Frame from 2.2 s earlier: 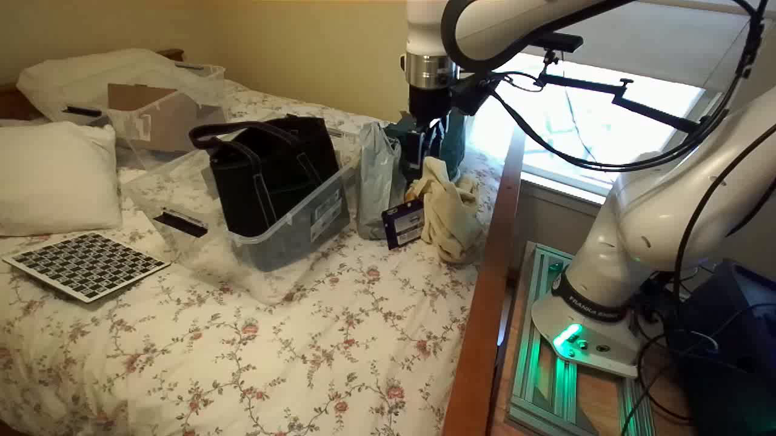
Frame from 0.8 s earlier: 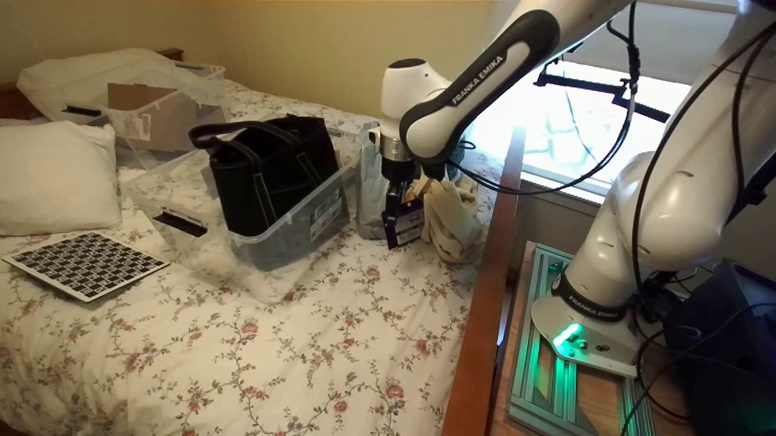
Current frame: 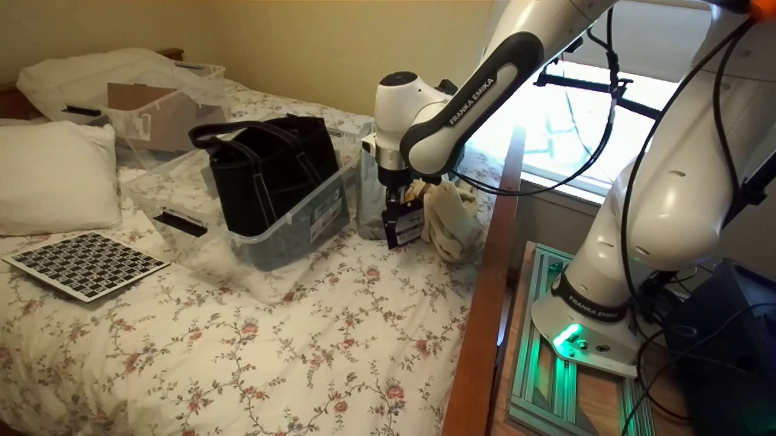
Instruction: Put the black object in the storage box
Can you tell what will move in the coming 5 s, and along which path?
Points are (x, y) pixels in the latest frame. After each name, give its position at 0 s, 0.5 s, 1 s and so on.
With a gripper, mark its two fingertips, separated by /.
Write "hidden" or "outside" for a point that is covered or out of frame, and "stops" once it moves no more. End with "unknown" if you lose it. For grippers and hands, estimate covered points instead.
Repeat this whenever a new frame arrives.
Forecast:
gripper: (393, 202)/(391, 225) (387, 201)/(390, 223) (384, 203)/(388, 224) (387, 204)/(392, 221) (387, 204)/(393, 219) (389, 206)/(392, 215) (391, 208)/(391, 209) (394, 209)/(394, 209) (399, 209)/(399, 209) (404, 211)/(404, 212) (408, 213)/(408, 214)

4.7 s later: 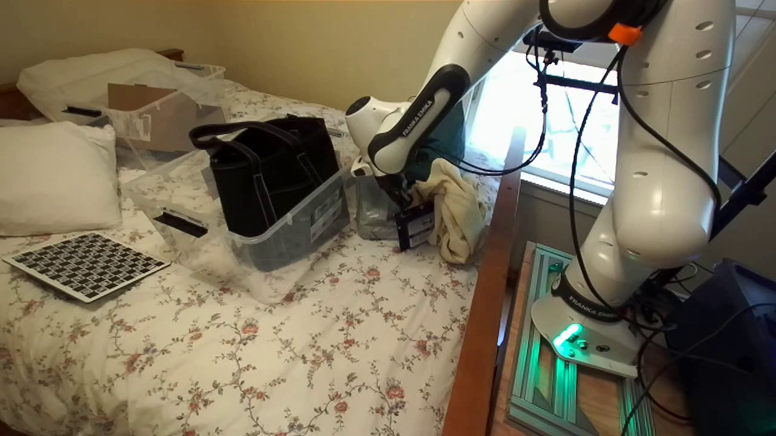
dark flat package with white label: (420, 224) (417, 224) (414, 222) (411, 214) (408, 201) (406, 192) (405, 187) (404, 182) (398, 168) (391, 157) (356, 165)
gripper: (406, 212)/(406, 212) (407, 213)/(407, 214) (404, 208)/(404, 209) (400, 198)/(401, 198) (397, 185)/(397, 186) (392, 168)/(393, 168) (392, 166)/(393, 166) (392, 163)/(392, 163) (390, 146)/(390, 146) (384, 132)/(385, 132) (349, 136)/(349, 136)

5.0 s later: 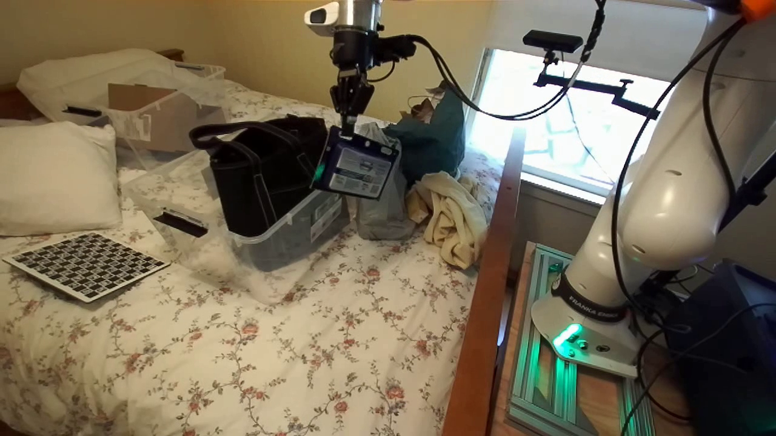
dark flat package with white label: (356, 165) (335, 160) (311, 154) (288, 147) (264, 140) (260, 144) (256, 147) (246, 144) (250, 146) (251, 150) (254, 154)
gripper: (349, 136)/(349, 136) (329, 132)/(329, 132) (327, 130)/(328, 130) (300, 110)/(301, 110) (267, 111)/(267, 111) (259, 113)/(259, 113) (256, 119)/(256, 119) (245, 117)/(245, 117) (248, 113)/(248, 113) (248, 126)/(248, 127) (249, 127)/(249, 128)

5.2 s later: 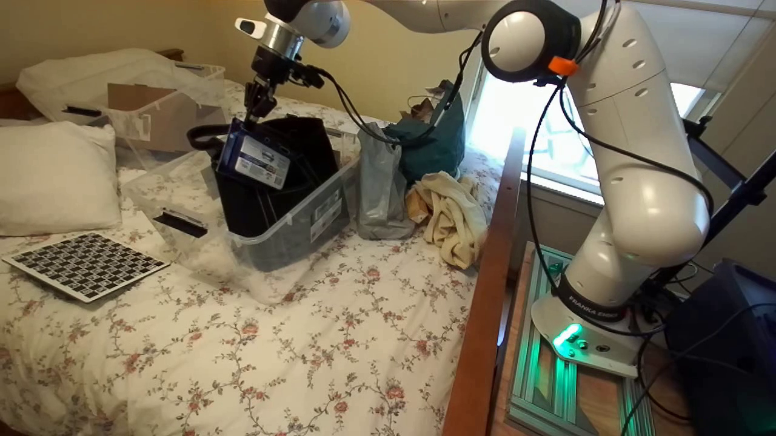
dark flat package with white label: (256, 155) (268, 161) (268, 161) (265, 160) (260, 158) (256, 156) (252, 156) (250, 159) (247, 161) (245, 164) (243, 166)
gripper: (249, 129)/(249, 130) (246, 138)/(253, 145) (247, 138)/(252, 143) (254, 136)/(254, 136) (257, 128)/(257, 128) (250, 121)/(250, 121) (248, 128)/(248, 128) (248, 133)/(248, 133) (246, 136)/(246, 136) (242, 134)/(242, 134) (238, 140)/(238, 140)

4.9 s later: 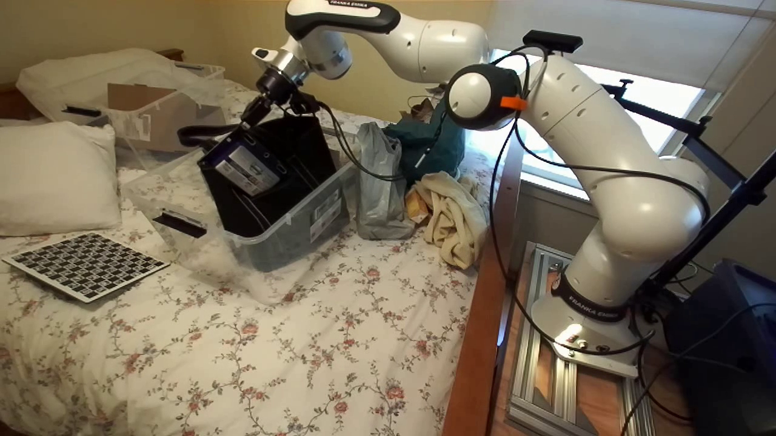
dark flat package with white label: (242, 166) (245, 166) (249, 167) (244, 165) (245, 166) (244, 167) (237, 164) (232, 161) stops
gripper: (239, 138)/(239, 138) (242, 139)/(242, 139) (246, 143)/(246, 143) (240, 137)/(240, 137) (242, 139)/(242, 139) (241, 141)/(242, 141) (234, 137)/(234, 137) (228, 131)/(228, 131) (227, 127)/(227, 127) stops

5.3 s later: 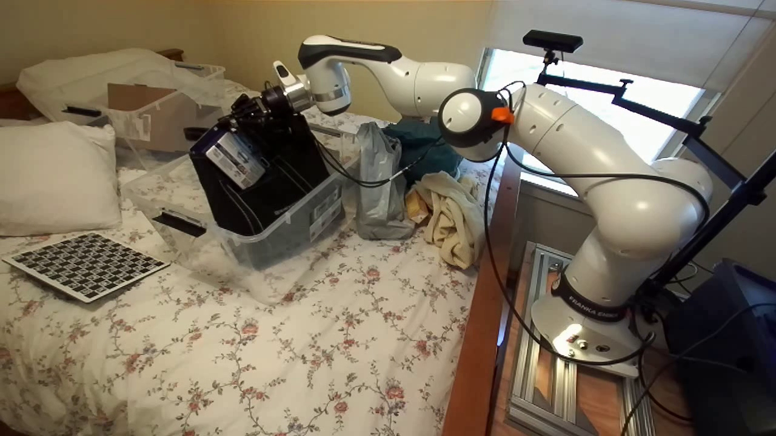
dark flat package with white label: (232, 157) (235, 157) (237, 155) (239, 154) (241, 155) (241, 155) (243, 155) (244, 155) (249, 157) (254, 159) (257, 161)
gripper: (221, 126)/(222, 128) (226, 130)/(226, 131) (229, 127)/(229, 128) (229, 115)/(227, 118) (230, 87)/(222, 92) (230, 103)/(223, 108) (227, 113)/(226, 114) (228, 117)/(228, 118) (238, 128)/(238, 129) (252, 132)/(252, 132) (261, 139)/(261, 140)

